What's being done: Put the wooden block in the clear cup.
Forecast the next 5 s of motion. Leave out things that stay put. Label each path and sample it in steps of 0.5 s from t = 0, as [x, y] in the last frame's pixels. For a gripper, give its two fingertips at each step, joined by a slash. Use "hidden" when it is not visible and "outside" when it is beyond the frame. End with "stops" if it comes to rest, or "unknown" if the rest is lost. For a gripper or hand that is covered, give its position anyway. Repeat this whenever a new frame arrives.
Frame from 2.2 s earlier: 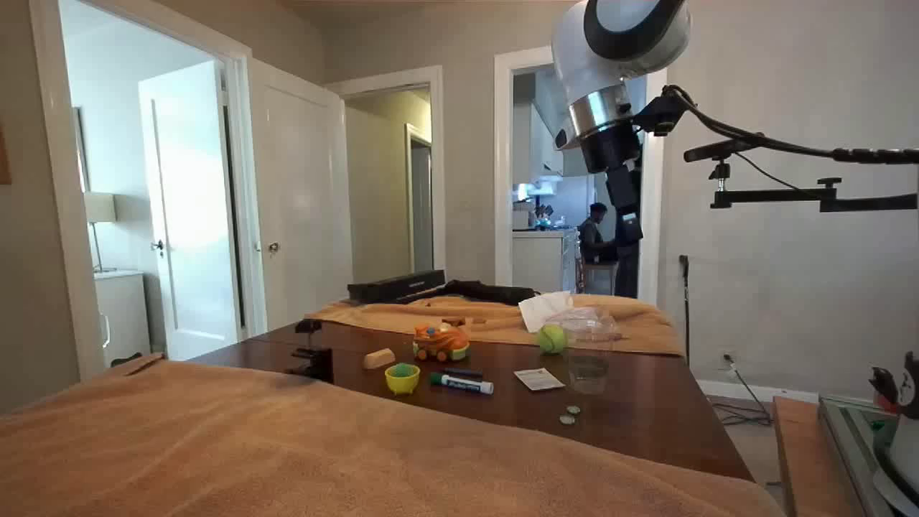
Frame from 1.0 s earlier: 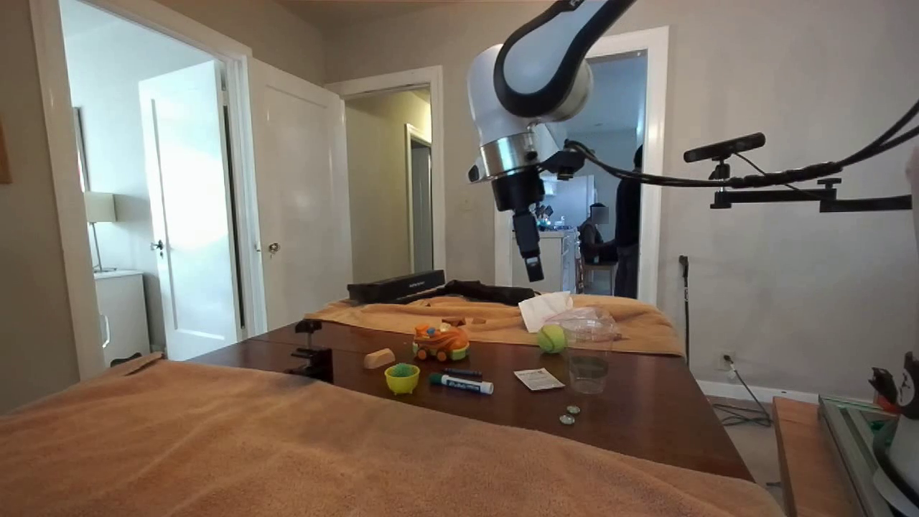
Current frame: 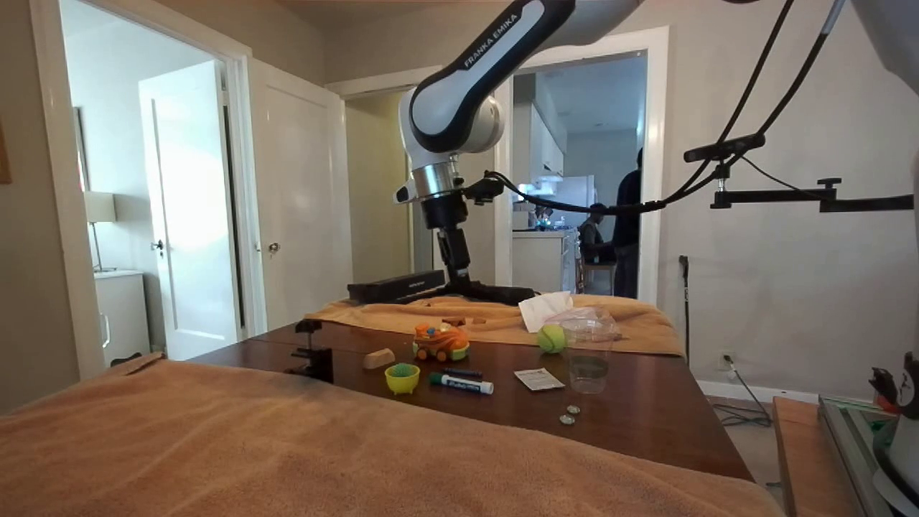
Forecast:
wooden block: [379, 359] [379, 359] [379, 359] [379, 359] [379, 359] [379, 359] [379, 359] [378, 359] [372, 356] [371, 344] [382, 325]
gripper: [457, 282]/[465, 289] [439, 293]/[451, 302] [405, 311]/[428, 319] [382, 319]/[410, 326] [374, 333]/[403, 339] [374, 336]/[403, 343] [365, 344]/[394, 354] [364, 355]/[384, 362] [366, 360]/[374, 363] [362, 347]/[371, 349] [383, 325]/[393, 325]

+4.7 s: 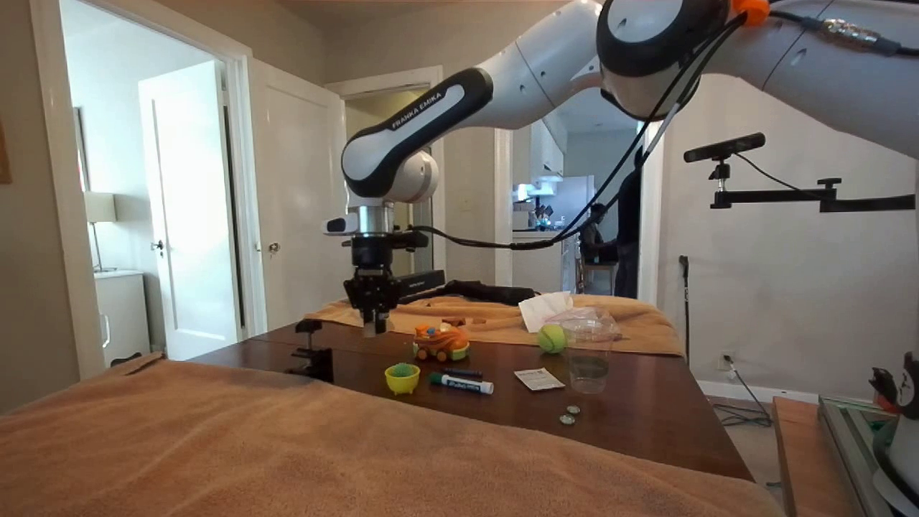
wooden block: [378, 327] [386, 324] [403, 329] [456, 330] [494, 327] [500, 323] [524, 287] [550, 259] [561, 269] [565, 285] [570, 296]
gripper: [372, 332]/[381, 333] [386, 326]/[397, 326] [390, 331]/[401, 334] [443, 338]/[454, 343] [486, 325]/[498, 331] [486, 329]/[498, 335] [514, 290]/[526, 293] [544, 258]/[556, 259] [554, 270]/[566, 271] [553, 296]/[565, 298] [556, 304]/[567, 306]

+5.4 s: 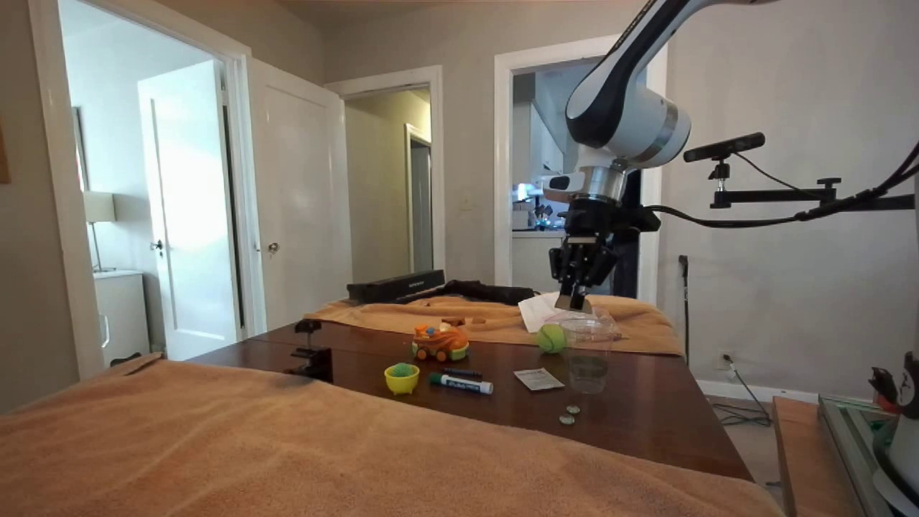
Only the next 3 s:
wooden block: [573, 304] [580, 314] [587, 331] [588, 366] stops
gripper: [565, 307]/[576, 309] [574, 317]/[586, 319] [578, 324]/[590, 326] [569, 320]/[597, 324] [553, 301]/[592, 309] [522, 287]/[541, 297] [524, 290]/[532, 299]

